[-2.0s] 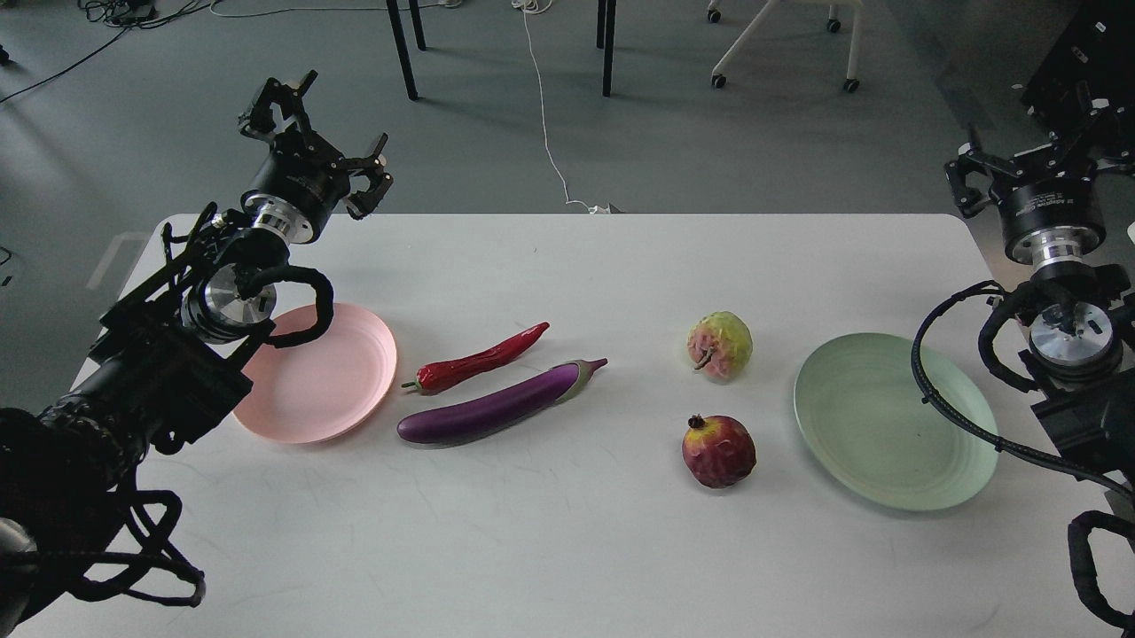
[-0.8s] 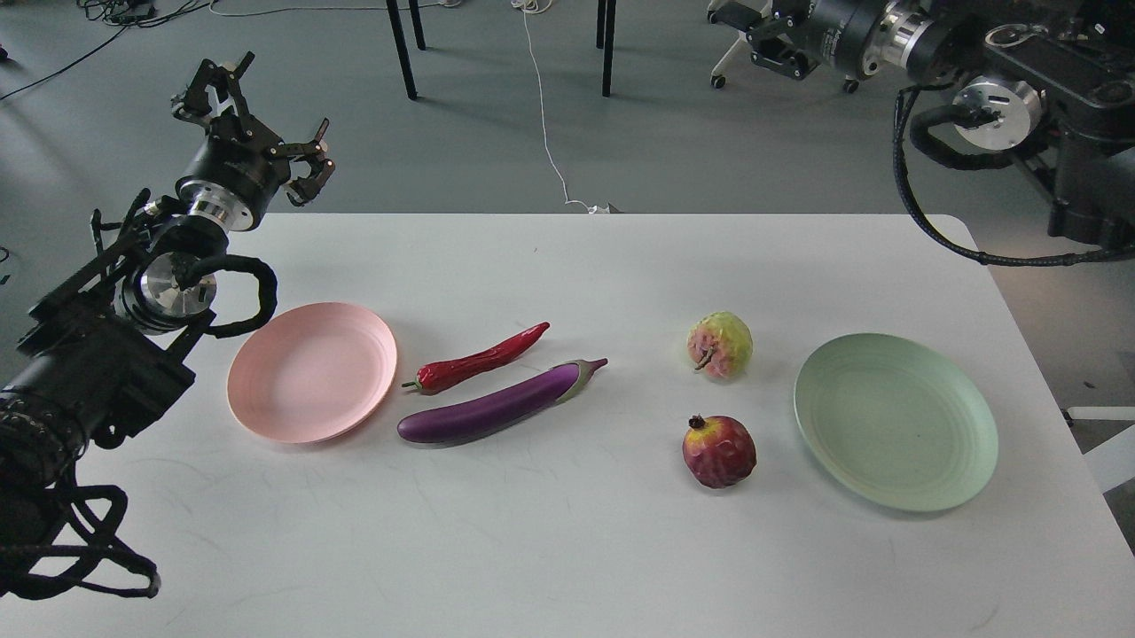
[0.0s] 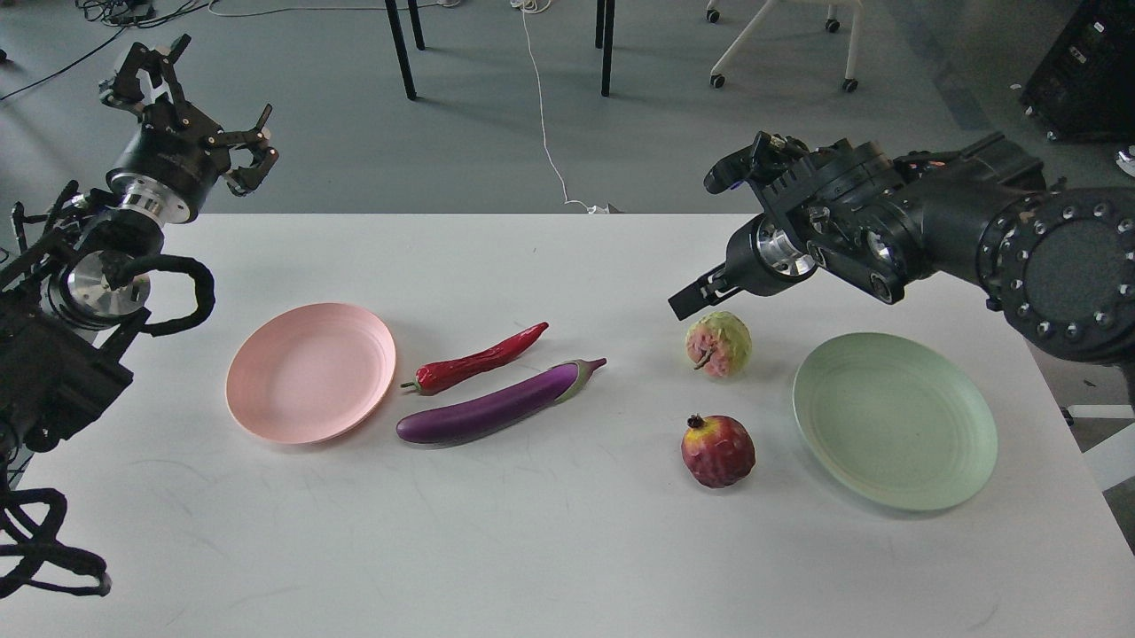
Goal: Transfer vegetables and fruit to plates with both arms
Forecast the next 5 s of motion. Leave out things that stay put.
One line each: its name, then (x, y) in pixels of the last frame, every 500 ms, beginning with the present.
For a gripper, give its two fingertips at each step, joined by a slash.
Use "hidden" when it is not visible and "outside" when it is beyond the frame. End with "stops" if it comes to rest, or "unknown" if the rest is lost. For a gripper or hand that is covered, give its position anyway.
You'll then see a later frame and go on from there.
green-pink round fruit: (718, 346) (778, 337) (837, 327) (902, 347) (918, 362) (917, 374) stops
dark red pomegranate: (718, 452) (718, 452) (718, 452) (718, 452) (718, 452) (718, 452) (719, 447) (721, 434) (848, 387) (859, 398) (855, 399)
robot's left gripper: (188, 42)/(265, 104) (170, 46)/(248, 108) (174, 46)/(251, 109) (192, 52)/(268, 114) (201, 52)/(276, 114) (201, 51)/(276, 113) (194, 53)/(269, 116) (172, 53)/(249, 116) (173, 54)/(249, 117) (192, 58)/(265, 121) (240, 49)/(296, 122)
robot's right gripper: (676, 311)/(731, 284) (702, 361)/(731, 344) (732, 314)/(761, 298) (889, 371)/(928, 357) (895, 375)/(960, 355) (713, 342)/(768, 315) (671, 447)/(717, 409) (710, 463)/(733, 439) (841, 398)/(871, 371) (853, 414)/(906, 377) (762, 184)/(813, 203)

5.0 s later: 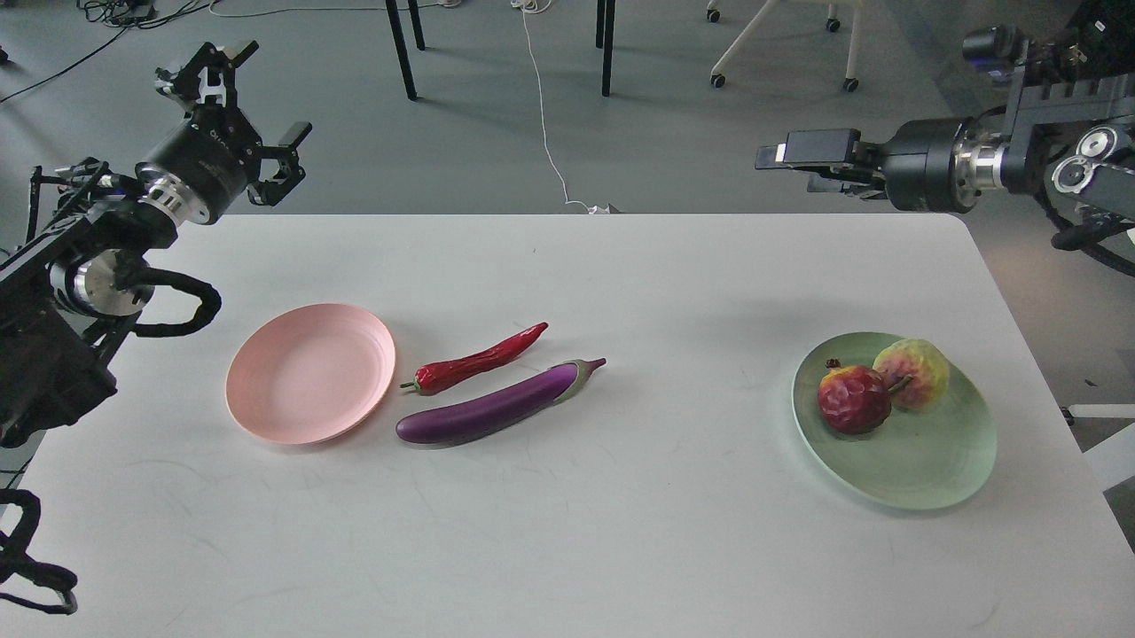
purple eggplant: (498, 408) (498, 408) (498, 408) (501, 400) (480, 362) (312, 341) (317, 381) (304, 375) stops
red chili pepper: (477, 363) (477, 363) (477, 363) (477, 363) (477, 363) (477, 363) (477, 363) (477, 363) (473, 359) (469, 352) (426, 314)
robot's left gripper: (244, 49)/(299, 122) (463, 190)/(426, 220) (498, 385)/(466, 341) (499, 420)/(489, 402) (481, 362)/(476, 355) (302, 368)/(288, 358) (317, 364)/(274, 335) (494, 344)/(466, 304) (492, 394)/(470, 360) (470, 382)/(461, 369) (415, 337)/(409, 330)
robot's right gripper: (761, 176)/(810, 197) (832, 64)/(827, 130) (1036, 42)/(944, 108) (1080, 95)/(978, 144) (1072, 93)/(970, 141) (1065, 87)/(963, 133) (1059, 95)/(958, 141) (1065, 97)/(964, 143) stops

